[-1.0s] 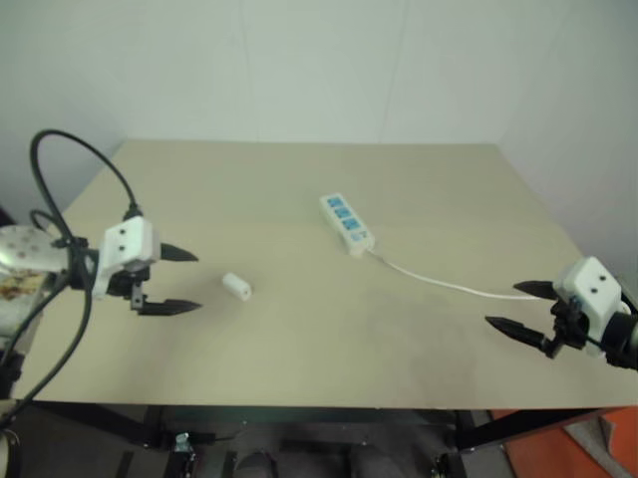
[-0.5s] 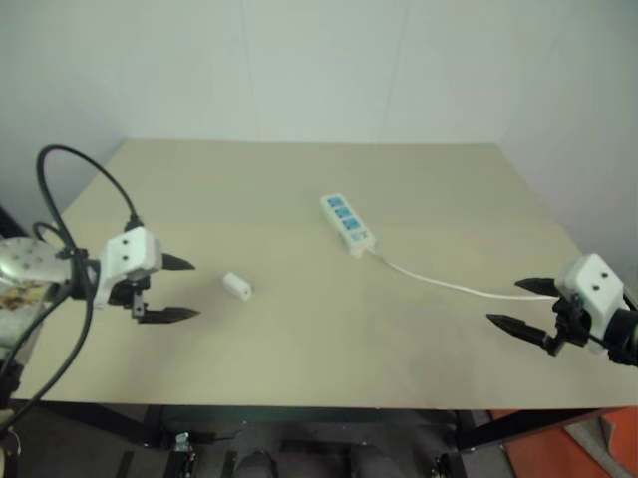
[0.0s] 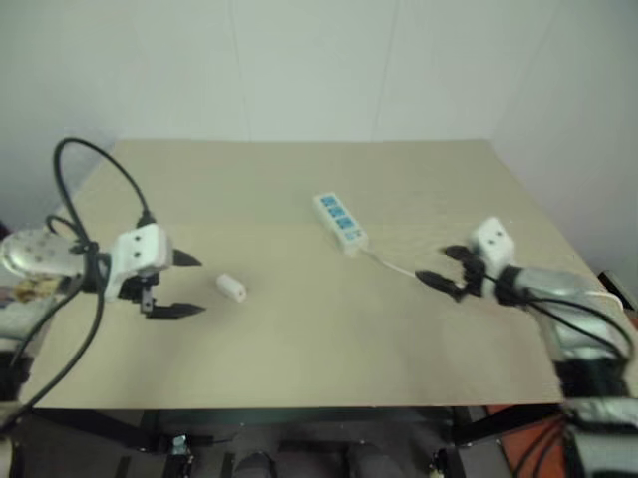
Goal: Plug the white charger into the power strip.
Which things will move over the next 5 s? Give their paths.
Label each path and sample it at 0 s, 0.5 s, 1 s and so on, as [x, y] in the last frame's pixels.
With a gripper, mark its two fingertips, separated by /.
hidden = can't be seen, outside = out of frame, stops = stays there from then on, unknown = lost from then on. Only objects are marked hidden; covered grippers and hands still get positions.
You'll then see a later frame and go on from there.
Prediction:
white power strip with blue sockets: [346, 224] [346, 224] [349, 228] [366, 251] [369, 255] [367, 255] [363, 256] [359, 257] stops
left gripper: [202, 264]/[206, 309] [208, 263]/[211, 307] [214, 263]/[216, 308] [223, 263]/[223, 308] [223, 265]/[223, 310] [229, 266]/[226, 309] [245, 260]/[234, 301] [260, 254]/[242, 293] [260, 279]/[239, 314] [250, 280]/[224, 315] [246, 283]/[225, 309]
right gripper: [441, 250]/[414, 273] [392, 253]/[375, 265] [388, 263]/[379, 271] [413, 283]/[395, 304] [404, 271]/[378, 290] [396, 264]/[370, 279] [391, 265]/[365, 280] [387, 266]/[361, 281] stops

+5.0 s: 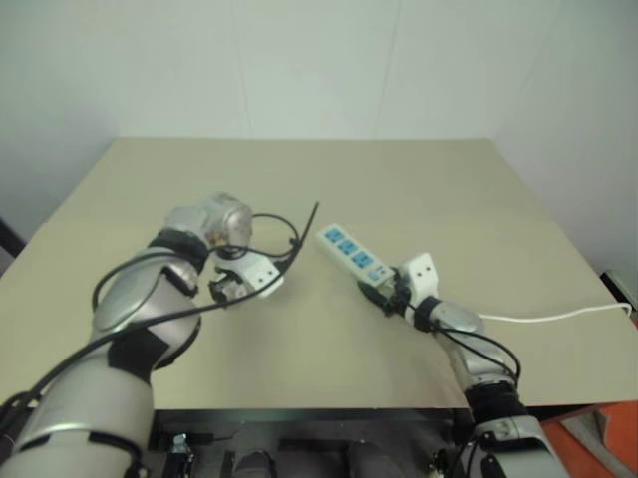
white power strip with blue sockets: [357, 257] [332, 273] [300, 293] [268, 314] [269, 314] [270, 314] [271, 314] [272, 313] [274, 313] [277, 312] [292, 307]
white charger: [235, 287] [249, 281] [265, 274] [282, 267] [282, 284] [285, 295] [289, 302] [288, 305] [288, 306] [292, 304] [306, 299]
left gripper: [246, 283]/[225, 309] [256, 276]/[248, 292] [275, 263]/[271, 279] [293, 251]/[294, 267] [293, 269]/[294, 284] [296, 280]/[297, 295] [300, 287]/[301, 301] [298, 292]/[299, 308] [294, 294]/[296, 312] [276, 288]/[280, 314] [256, 271]/[260, 303]
right gripper: [383, 266]/[357, 281] [361, 275]/[340, 296] [333, 286]/[319, 315] [306, 298]/[298, 335] [307, 297]/[299, 334] [308, 297]/[300, 334] [310, 297]/[303, 333] [310, 297]/[302, 333] [312, 299]/[304, 333] [315, 298]/[307, 333] [328, 293]/[320, 327]

